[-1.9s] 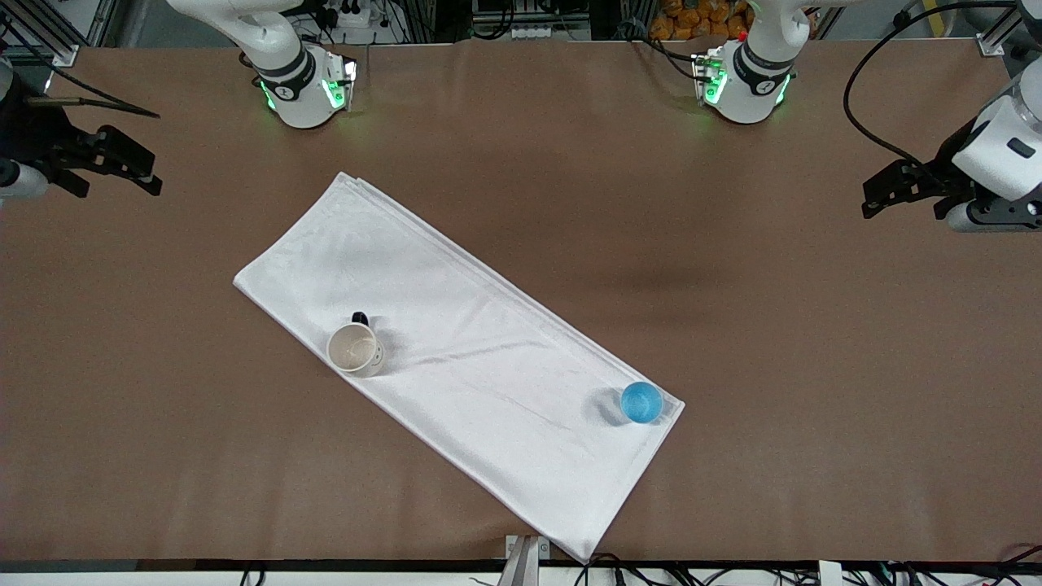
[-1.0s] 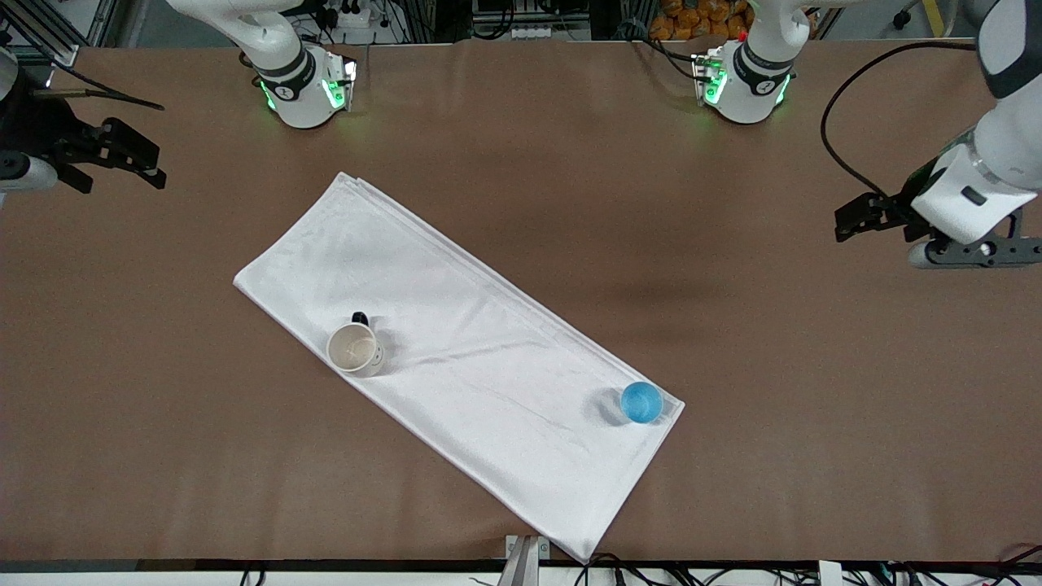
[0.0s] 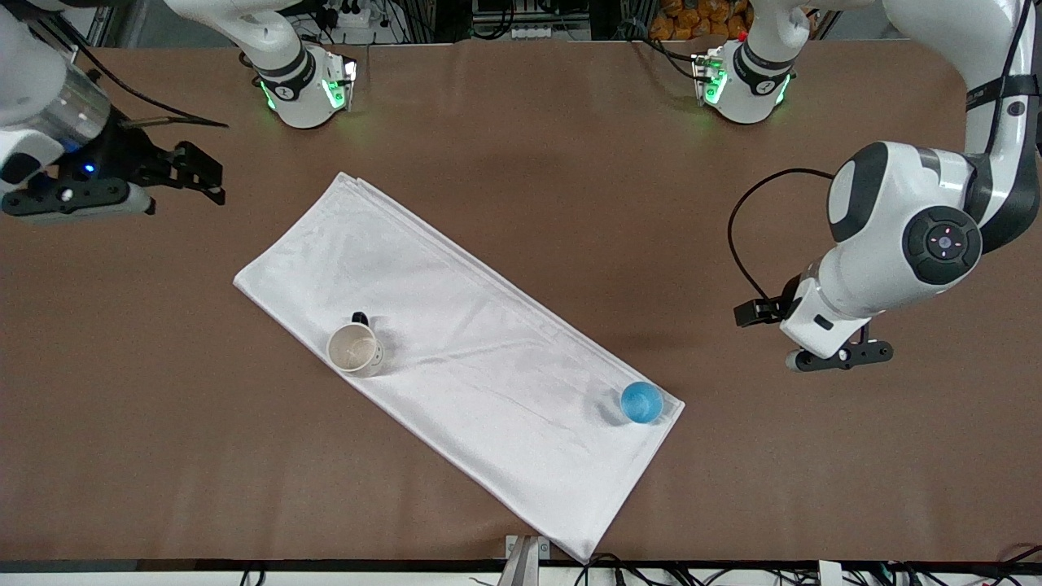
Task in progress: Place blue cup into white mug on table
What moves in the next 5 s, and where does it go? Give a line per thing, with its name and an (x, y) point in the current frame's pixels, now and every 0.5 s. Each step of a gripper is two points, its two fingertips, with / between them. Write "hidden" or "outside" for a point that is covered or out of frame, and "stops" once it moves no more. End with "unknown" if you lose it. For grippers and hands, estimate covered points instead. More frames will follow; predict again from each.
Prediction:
white mug: (355, 348) (355, 348) (355, 348) (355, 348) (355, 348) (354, 351) (368, 358) (432, 339) (511, 301) (551, 276) (558, 270)
blue cup: (641, 402) (641, 402) (641, 402) (641, 402) (641, 402) (644, 397) (643, 398) (649, 380) (651, 355) (647, 332) (642, 316)
robot's left gripper: (745, 322)/(797, 315) (698, 359)/(746, 346) (660, 386)/(702, 369) (654, 395)/(695, 377) (645, 397)/(684, 380) (647, 390)/(659, 383) (655, 395)/(657, 394) (662, 379)/(664, 378) (669, 353)/(671, 352) (665, 329)/(666, 329) (663, 311)/(665, 310)
robot's right gripper: (158, 208)/(221, 199) (243, 254)/(299, 250) (311, 289)/(359, 288) (328, 308)/(373, 309) (331, 318)/(374, 319) (346, 323)/(367, 324) (360, 329)/(369, 330) (425, 310)/(435, 311) (518, 265)/(528, 266) (556, 237)/(565, 237) (553, 241)/(561, 241)

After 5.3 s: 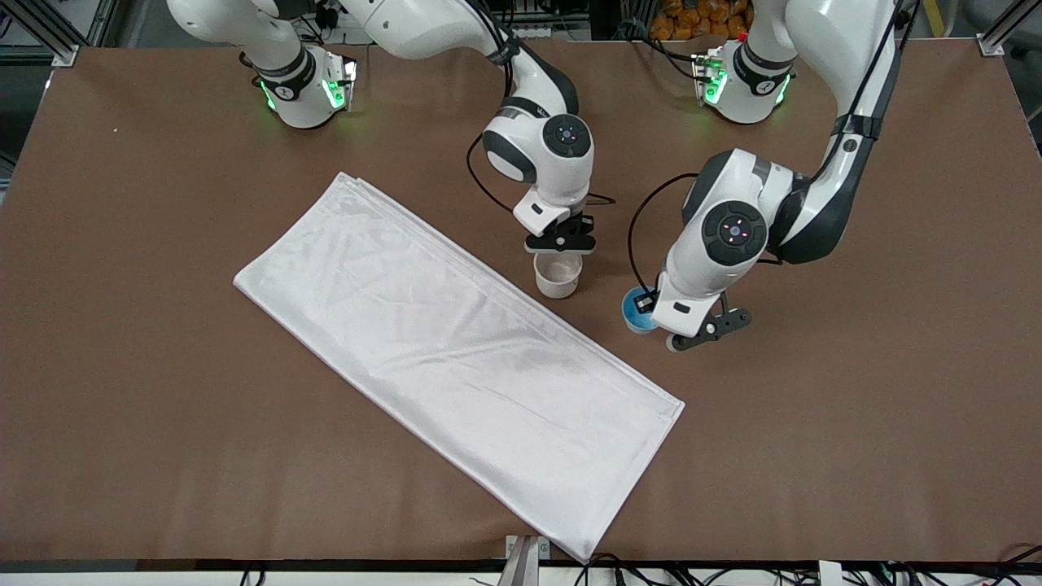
blue cup: (641, 311) (631, 286) (627, 270) (613, 272) (582, 275) (563, 269) (560, 265) (559, 263) (557, 261) (556, 265) (555, 272)
robot's left gripper: (660, 306)/(662, 305) (648, 282)/(650, 281) (648, 267)/(649, 266) (633, 269)/(635, 268) (599, 271)/(601, 270) (580, 260)/(582, 259) (574, 263)/(575, 262) (575, 258)/(577, 257) (569, 257)/(571, 256) (569, 260)/(571, 259) (561, 266)/(573, 260)
robot's right gripper: (553, 242)/(561, 242) (549, 245)/(557, 245) (535, 243)/(562, 245) (516, 223)/(562, 228) (417, 232)/(473, 232) (279, 246)/(343, 241) (197, 254)/(265, 251) (174, 250)/(243, 248) (138, 253)/(207, 256) (113, 254)/(181, 259) (98, 252)/(165, 256)

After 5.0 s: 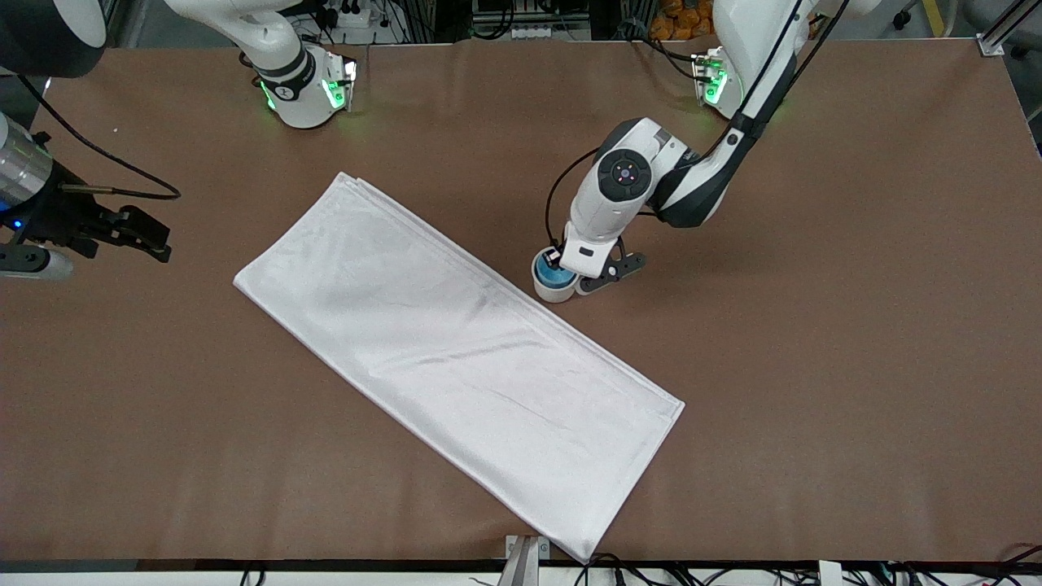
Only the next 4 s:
robot's left gripper: (561, 266)/(573, 260) (558, 282)/(597, 265) (693, 340)/(742, 329) (796, 346)/(851, 342) (868, 306)/(930, 299) (853, 248)/(917, 244) (845, 214)/(910, 212) (848, 223)/(913, 224) (858, 223)/(922, 225)

